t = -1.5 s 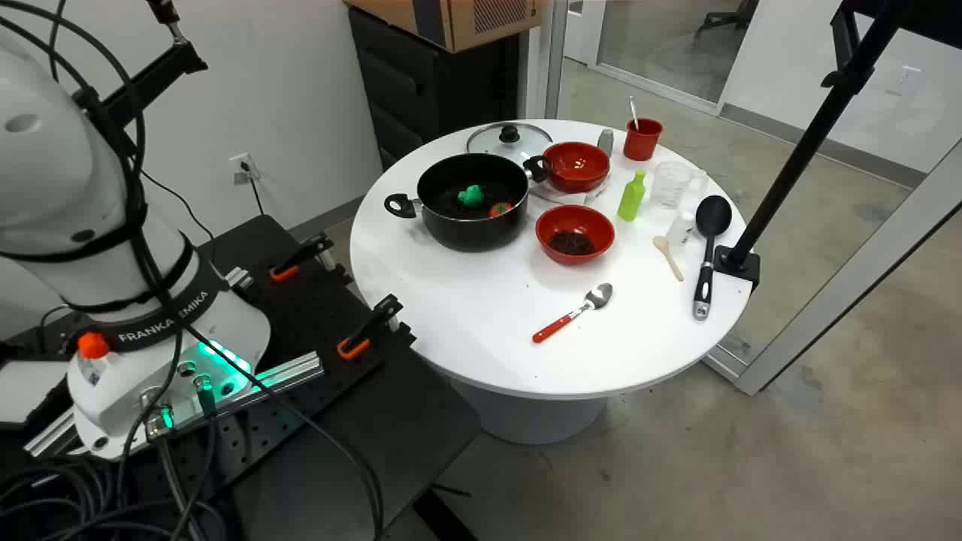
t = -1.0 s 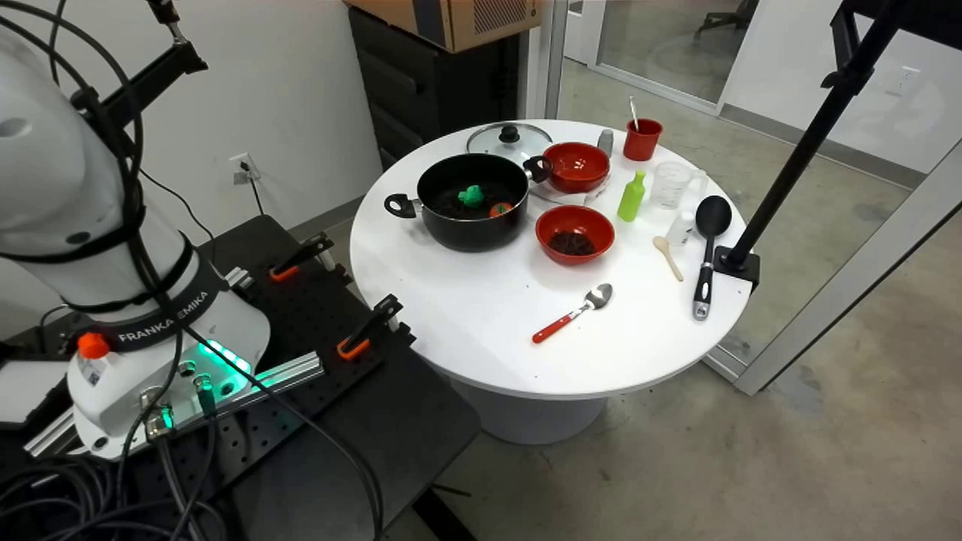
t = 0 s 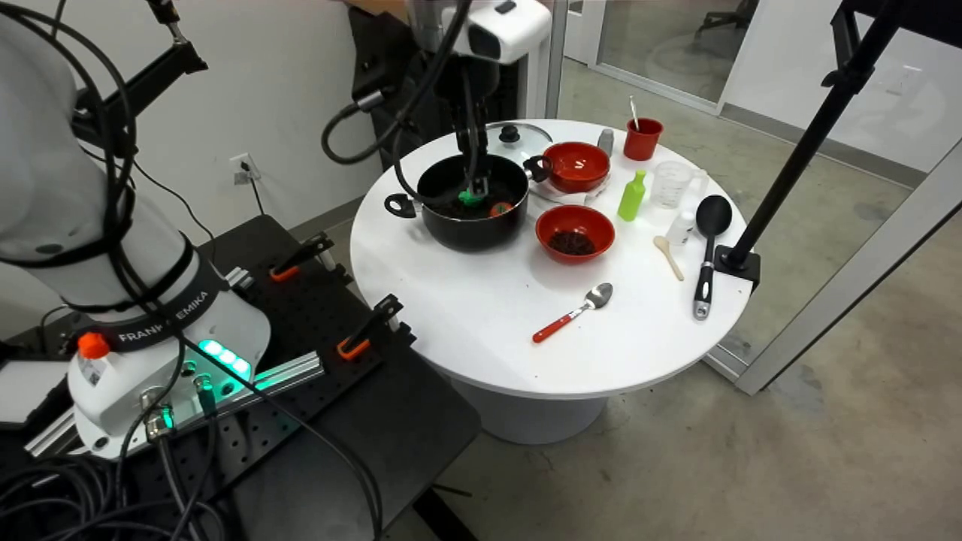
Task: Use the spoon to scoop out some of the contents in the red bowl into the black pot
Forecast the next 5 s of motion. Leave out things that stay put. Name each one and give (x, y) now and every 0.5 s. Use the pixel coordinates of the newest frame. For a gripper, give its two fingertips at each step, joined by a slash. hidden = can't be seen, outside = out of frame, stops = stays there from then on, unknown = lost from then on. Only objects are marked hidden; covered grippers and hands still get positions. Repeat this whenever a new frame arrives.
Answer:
gripper: (482, 192)/(473, 151) (514, 265)/(497, 223) (557, 254)/(521, 223) (563, 275)/(525, 245) (558, 301)/(522, 271) (564, 318)/(527, 287) (573, 340)/(537, 307) (577, 337)/(543, 304) (567, 339)/(536, 307) (562, 345)/(533, 313) (554, 347)/(533, 324)

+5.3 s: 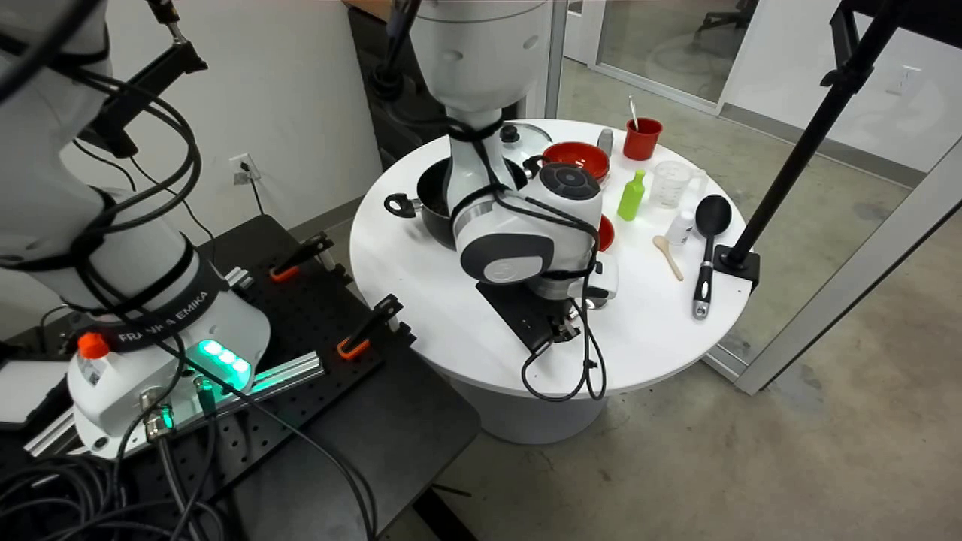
metal spoon with red handle: (573, 314) (588, 306) (598, 284) (577, 244) (579, 222) (571, 221) (562, 221) (549, 224) (547, 228) (551, 220) (554, 222)
gripper: (549, 342)/(539, 332) (550, 337)/(545, 330) (565, 306)/(559, 298) (545, 264)/(539, 255) (554, 240)/(547, 231) (552, 232)/(546, 225) (539, 229)/(533, 221) (526, 229)/(523, 221) (520, 233)/(520, 224) (522, 221)/(523, 212) (513, 219)/(514, 210)

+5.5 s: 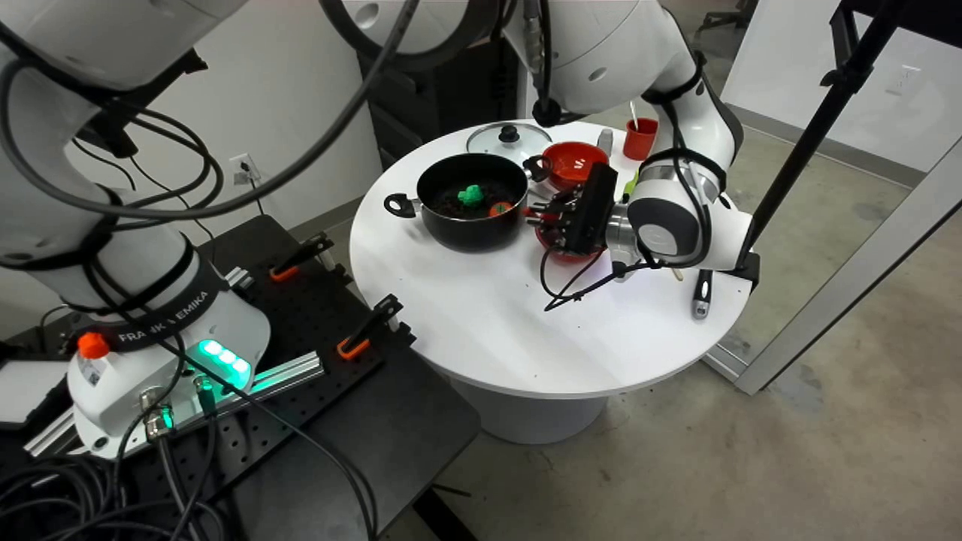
metal spoon with red handle: (558, 224) (558, 232) (563, 247) (570, 261) (574, 272) (572, 272) (570, 272) (570, 260) (570, 240) (573, 216) (546, 193)
red bowl with dark beans: (573, 234) (571, 237) (578, 248) (584, 259) (589, 268) stops
gripper: (525, 224)/(528, 215) (528, 230)/(531, 222) (517, 249)/(518, 241) (533, 269)/(530, 261) (551, 273)/(547, 266) (551, 279)/(546, 273) (543, 280)/(538, 274) (542, 269)/(537, 263) (533, 254)/(529, 248) (544, 223)/(539, 217) (527, 209)/(521, 203)

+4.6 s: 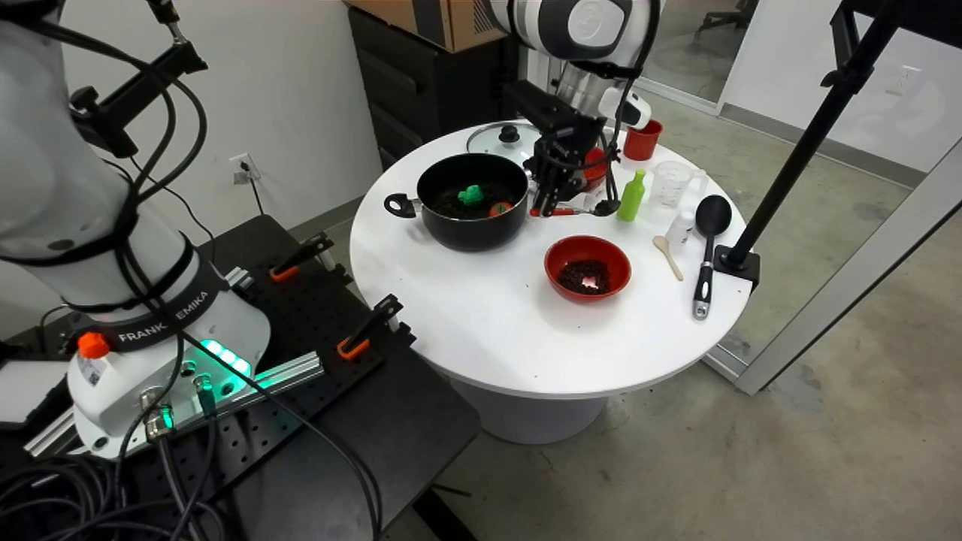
metal spoon with red handle: (574, 210) (539, 189) (487, 160) (453, 163) (463, 174) (476, 170) (479, 170) (495, 184) (500, 214) (492, 239) (494, 265)
gripper: (545, 218)/(539, 212) (519, 203)/(513, 198) (464, 163)/(457, 159) (432, 171)/(423, 169) (457, 184)/(448, 186) (480, 156)/(472, 163) (473, 159)/(465, 166) (483, 191)/(474, 194) (481, 236)/(473, 233) (468, 256)/(461, 252) (468, 287)/(461, 282)

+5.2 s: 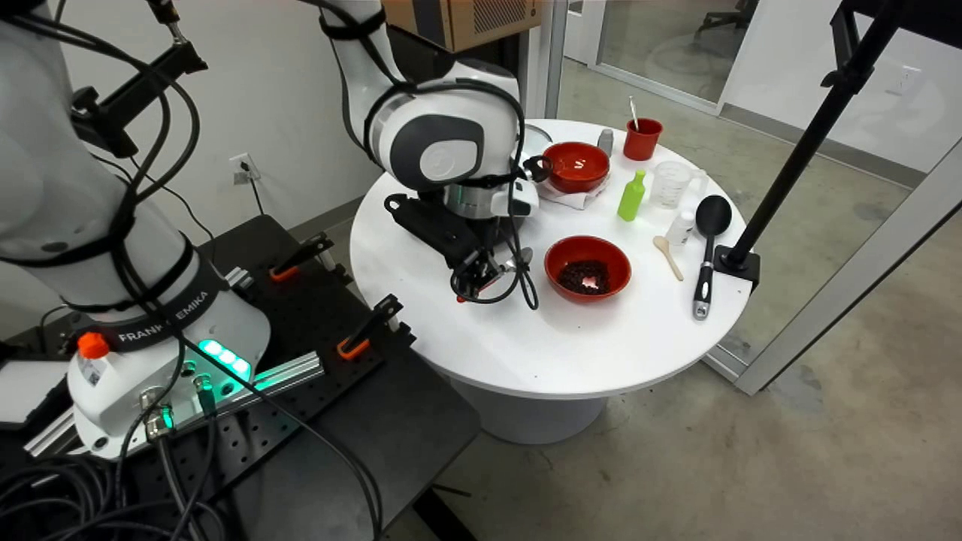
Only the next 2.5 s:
metal spoon with red handle: (495, 275) (493, 296) (496, 303) stops
gripper: (472, 298)/(464, 292) (470, 319)/(463, 313) (473, 326)/(466, 320) (482, 330)/(466, 316) (499, 307)/(468, 277) (511, 262)/(475, 233)

